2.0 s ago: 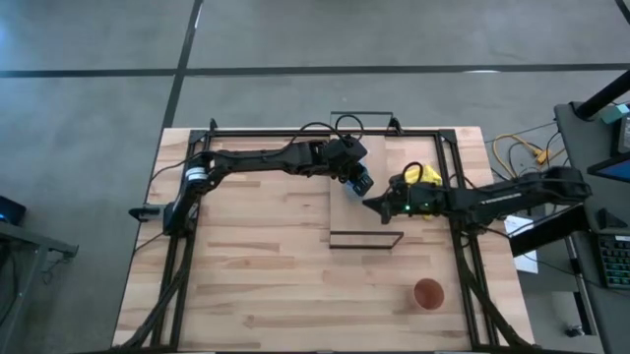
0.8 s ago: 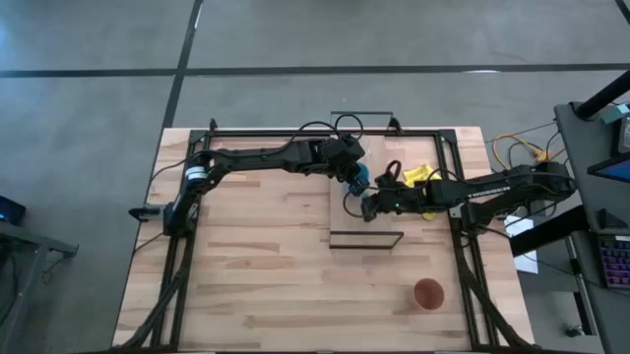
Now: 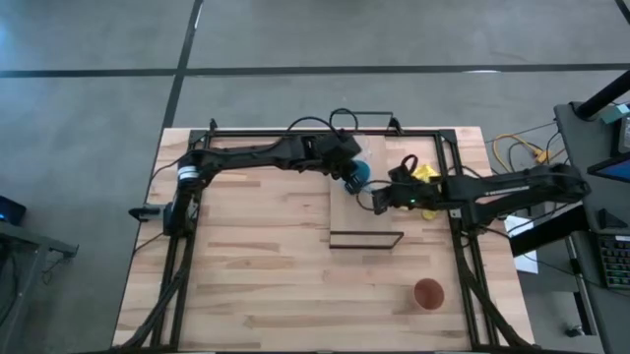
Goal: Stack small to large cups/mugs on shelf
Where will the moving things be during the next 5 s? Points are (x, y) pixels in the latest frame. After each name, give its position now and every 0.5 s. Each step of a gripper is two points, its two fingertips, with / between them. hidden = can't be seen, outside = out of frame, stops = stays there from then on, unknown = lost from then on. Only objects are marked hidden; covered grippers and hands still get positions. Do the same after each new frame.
terracotta plastic cup: (426, 296) (426, 296) (426, 296) (426, 296) (426, 296) (426, 296) (426, 296) (426, 296) (426, 295) (424, 294) (429, 282)
robot's left gripper: (359, 165)/(359, 165) (339, 176)/(339, 176) (330, 192)/(331, 195) (330, 194)/(333, 201) (330, 199)/(332, 206) stops
robot's right gripper: (372, 192)/(372, 192) (386, 217)/(386, 217) (387, 244)/(387, 244) (376, 252)/(374, 245) (424, 259)/(426, 252) (428, 276)/(431, 272) (432, 281)/(434, 278) (433, 282)/(436, 278) (431, 283)/(434, 279) (434, 282)/(434, 282) (444, 274)/(444, 274)

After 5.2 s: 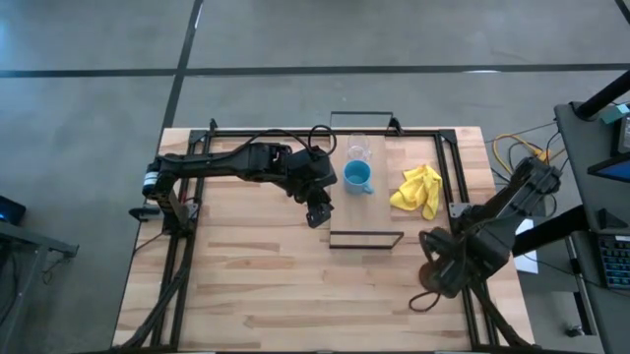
terracotta plastic cup: (431, 277) (422, 271) (403, 261) (382, 237) (379, 210) (383, 209) (381, 207) (374, 210) (369, 213) stops
robot's left gripper: (331, 201)/(333, 207) (331, 201)/(333, 208) (331, 201)/(333, 208) (331, 202)/(333, 208) (331, 202)/(333, 209) (330, 202)/(333, 209) (329, 198)/(331, 205) (327, 192)/(330, 199) (326, 190)/(327, 197) (311, 180)/(313, 188) (303, 174)/(304, 183)
robot's right gripper: (444, 267)/(444, 267) (436, 254)/(436, 254) (417, 255)/(417, 255) (402, 227)/(402, 227) (397, 205)/(397, 205) (396, 200)/(396, 200) (393, 200)/(393, 200) (385, 205)/(385, 205) (380, 208)/(380, 208) stops

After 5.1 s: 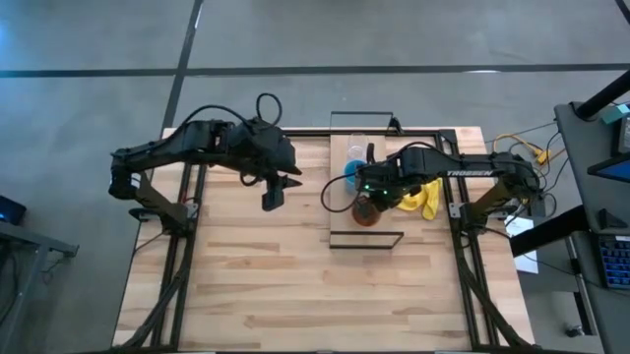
robot's left gripper: (301, 173)/(301, 182) (299, 172)/(300, 181) (299, 172)/(300, 181) (300, 172)/(300, 181) (300, 172)/(300, 181) (300, 172)/(300, 181) (300, 172)/(300, 181) (289, 166)/(290, 175) (248, 154)/(248, 163) (219, 155)/(218, 164) (228, 162)/(228, 170)
robot's right gripper: (377, 207)/(377, 207) (376, 209)/(376, 209) (374, 211)/(374, 211) (374, 212)/(374, 212) (371, 213)/(371, 213) (368, 212)/(372, 209) (364, 206)/(367, 204) (359, 180)/(362, 178) (385, 200)/(386, 196) (404, 215)/(403, 208) (392, 265)/(387, 258)

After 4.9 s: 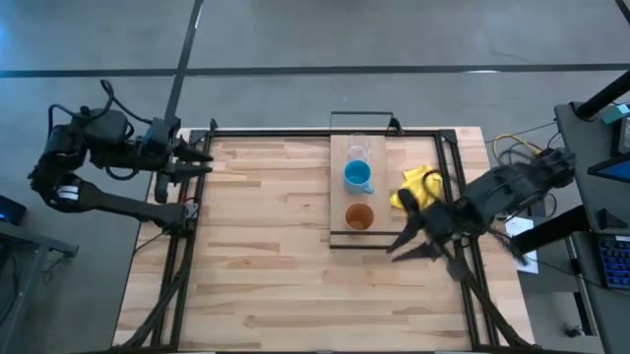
robot's left gripper: (226, 161)/(225, 169) (228, 161)/(228, 170) (230, 168)/(229, 176) (223, 174)/(222, 182) (217, 181)/(216, 188) (230, 184)/(230, 191) (240, 183)/(241, 189) (242, 184)/(243, 190) (245, 187)/(246, 193) stops
robot's right gripper: (393, 258)/(390, 252) (403, 242)/(399, 237) (401, 227)/(398, 222) (396, 217)/(394, 213) (398, 216)/(396, 213) (395, 205)/(394, 202) (402, 207)/(400, 204) (409, 208)/(407, 204) (405, 211)/(403, 207) (401, 216)/(399, 212) (399, 217)/(398, 213)

